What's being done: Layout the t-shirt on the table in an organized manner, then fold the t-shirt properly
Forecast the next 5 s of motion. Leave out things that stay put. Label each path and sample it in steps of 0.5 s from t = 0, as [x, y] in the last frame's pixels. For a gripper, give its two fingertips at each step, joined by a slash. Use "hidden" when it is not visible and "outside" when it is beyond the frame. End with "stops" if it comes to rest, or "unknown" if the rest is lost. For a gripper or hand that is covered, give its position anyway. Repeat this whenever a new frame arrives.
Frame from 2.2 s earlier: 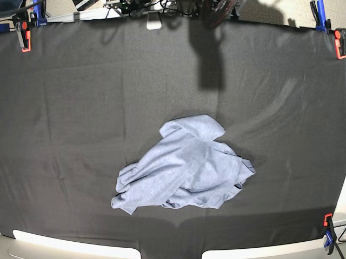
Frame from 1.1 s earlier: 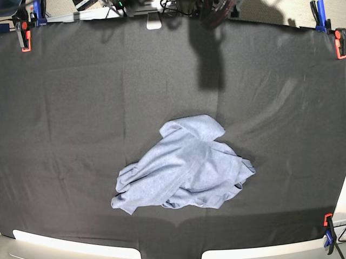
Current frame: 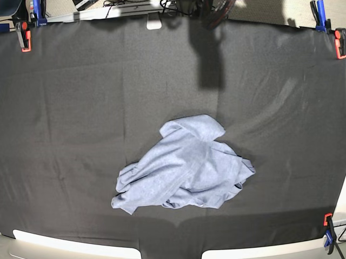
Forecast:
light blue t-shirt: [184, 168] [184, 168] [184, 168] [184, 168] [184, 168] [183, 166] [182, 165] [182, 165] [182, 165] [180, 165] [167, 150]
robot's left gripper: outside [278, 56]/[272, 53] [278, 104]/[272, 101] [279, 105]/[273, 101] [276, 106]/[269, 103] [276, 106]/[270, 102] [273, 98]/[266, 96] [267, 98]/[260, 95] [269, 99]/[263, 97] stops
robot's right gripper: outside [101, 39]/[91, 45] [150, 79]/[135, 95] [169, 117]/[160, 132] [175, 118]/[172, 129] [161, 120]/[161, 121] [144, 69]/[144, 69] [164, 107]/[156, 124] [177, 102]/[173, 119] [170, 118]/[170, 118] [119, 65]/[118, 65]

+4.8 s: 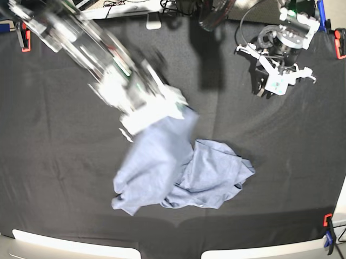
light blue t-shirt: [176, 164] [155, 128] [153, 125] [153, 125] [153, 125] [162, 133] [183, 148] [201, 158] [199, 155] [191, 154] [185, 175]
robot's left gripper: [269, 99]/[263, 96] [270, 100]/[263, 97] [256, 120]/[243, 115] [221, 136]/[210, 131] [220, 135]/[210, 131] [224, 176]/[224, 176] [248, 246]/[248, 246] [288, 257]/[288, 257] [328, 215]/[328, 215] [318, 174]/[317, 174] [312, 184]/[312, 184]
robot's right gripper: [146, 99]/[146, 100] [81, 54]/[81, 55] [79, 57]/[79, 57] [85, 55]/[85, 55] [86, 55]/[86, 55] [87, 55]/[87, 56] [94, 56]/[94, 57] [108, 66]/[108, 66] [99, 136]/[98, 136] [61, 166]/[61, 166] [38, 231]/[38, 231]

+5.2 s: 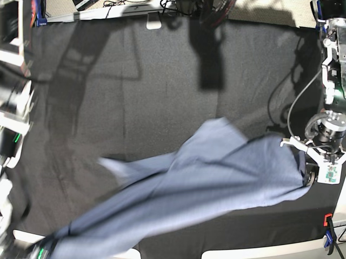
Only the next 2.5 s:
light blue t-shirt: [183, 188] [158, 205] [170, 189] [182, 172] [191, 165] [190, 165]
robot's left gripper: [313, 186]/[313, 185] [311, 184]/[311, 184] [313, 182]/[313, 182] [308, 162]/[308, 162] [297, 116]/[297, 116] [269, 114]/[269, 114]
robot's right gripper: outside outside [61, 252]/[60, 252] [106, 234]/[106, 234] [226, 250]/[225, 250] outside

